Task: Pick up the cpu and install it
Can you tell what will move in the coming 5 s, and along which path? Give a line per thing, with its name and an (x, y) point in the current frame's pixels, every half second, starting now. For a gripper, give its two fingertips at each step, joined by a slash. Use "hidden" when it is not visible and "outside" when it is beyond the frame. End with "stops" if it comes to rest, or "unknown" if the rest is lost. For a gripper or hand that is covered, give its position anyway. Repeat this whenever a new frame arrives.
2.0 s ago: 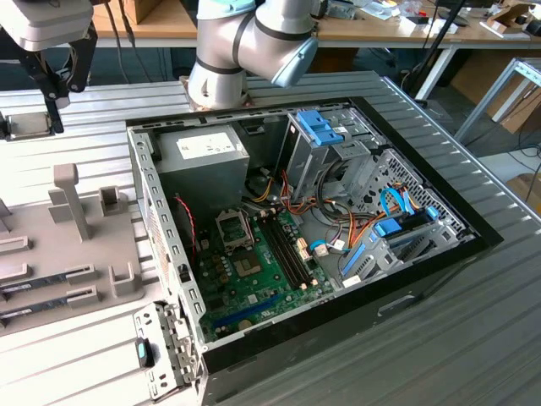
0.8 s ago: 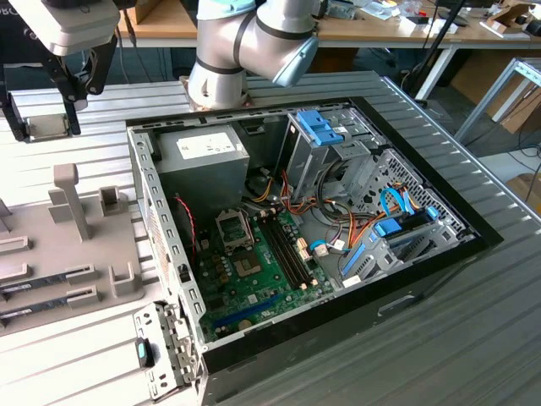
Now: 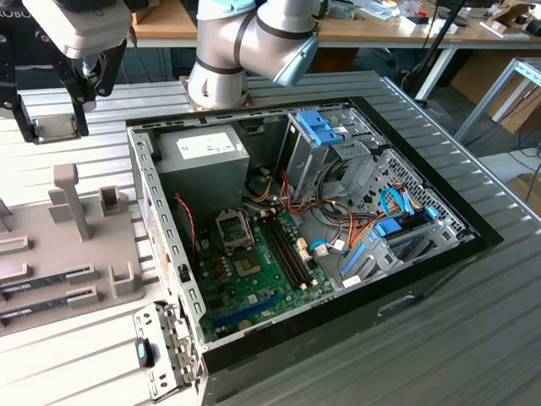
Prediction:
square silver CPU chip: (56, 128) (61, 129) (67, 130) (75, 131) (83, 132) (90, 134) (97, 135) (104, 136) (109, 138) (112, 139) (120, 140)
gripper: (80, 130)/(34, 135) (84, 131)/(39, 136) (90, 132)/(45, 137) (99, 133)/(54, 139) (104, 134)/(60, 139) (111, 136)/(68, 141) (119, 137)/(76, 143) (126, 139)/(84, 144) (129, 139)/(87, 145) (134, 140)/(93, 146) (139, 141)/(98, 147)

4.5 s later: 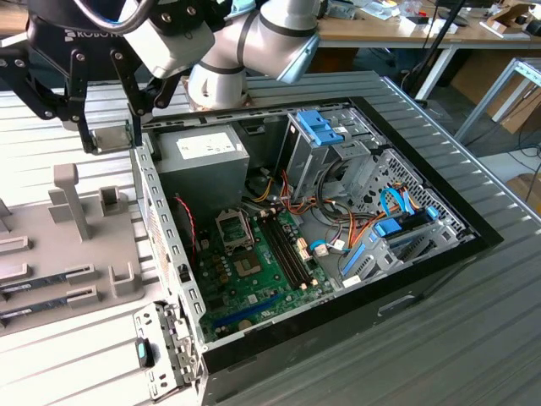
square silver CPU chip: (112, 139) (120, 140) (127, 141) (133, 142) (140, 143) (145, 144) (162, 147) (172, 149) (178, 151) (183, 154) (187, 156)
gripper: (134, 140)/(93, 146) (139, 141)/(98, 147) (145, 142)/(104, 148) (152, 144)/(111, 149) (158, 145)/(118, 151) (164, 146)/(125, 152) (176, 148)/(138, 154) (189, 151)/(152, 156) (195, 152)/(158, 158) (201, 154)/(164, 160) (204, 157)/(168, 163)

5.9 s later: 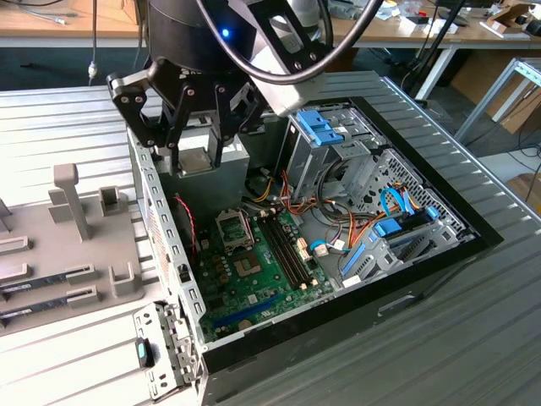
square silver CPU chip: (194, 161) (196, 164) (198, 167) (200, 171) (203, 174) (206, 177) (208, 180) (211, 184) (214, 187) (217, 190) (219, 193)
gripper: (211, 161)/(175, 167) (213, 165)/(177, 171) (215, 169)/(179, 175) (217, 172)/(181, 178) (219, 174)/(183, 181) (221, 178)/(186, 185) (223, 180)/(188, 187) (227, 184)/(192, 191) (229, 186)/(194, 193) (232, 189)/(197, 196) (235, 192)/(201, 199)

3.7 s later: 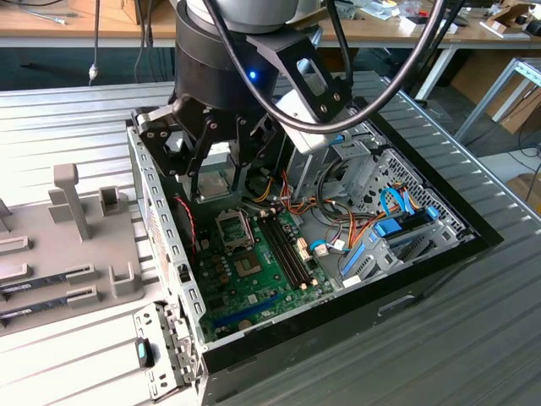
square silver CPU chip: (212, 185) (215, 188) (218, 191) (221, 194) (223, 196) (226, 199) (229, 201) (232, 204) (235, 206) (238, 208) (240, 209)
gripper: (228, 185)/(193, 192) (230, 187)/(196, 194) (233, 190)/(199, 197) (236, 193)/(202, 200) (238, 195)/(204, 202) (242, 198)/(208, 206) (244, 200)/(211, 208) (247, 203)/(214, 211) (249, 205)/(216, 212) (252, 207)/(219, 214) (253, 208)/(221, 216)

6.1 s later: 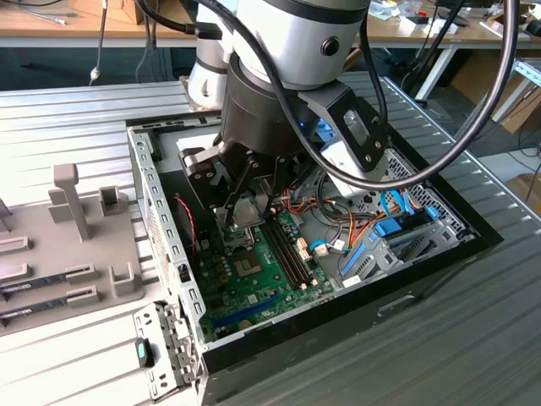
square silver CPU chip: (245, 213) (250, 214) (256, 214) (261, 214) (265, 214) (269, 214) (274, 213) (278, 213) (282, 213) (286, 214) (290, 215)
gripper: (258, 212)/(226, 220) (261, 212)/(230, 221) (267, 212)/(237, 220) (271, 212)/(241, 220) (277, 212)/(247, 220) (280, 212)/(251, 219) (285, 212)/(256, 219) (288, 212)/(260, 219) (292, 212)/(264, 219) (296, 212)/(269, 219) (298, 213)/(271, 220)

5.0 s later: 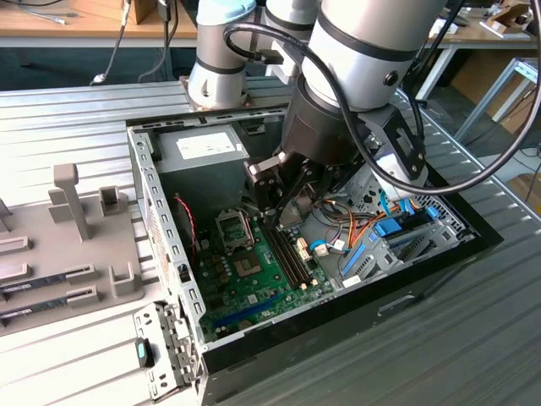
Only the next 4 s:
square silver CPU chip: (290, 215) (293, 215) (295, 215) (298, 216) (301, 217) (304, 217) (308, 218) (311, 219) (314, 219)
gripper: (298, 213)/(271, 220) (302, 213)/(275, 220) (304, 213)/(278, 221) (307, 214)/(281, 221) (309, 214)/(284, 221) (313, 214)/(287, 222) (315, 215)/(290, 222) (318, 215)/(294, 222) (322, 215)/(298, 222)

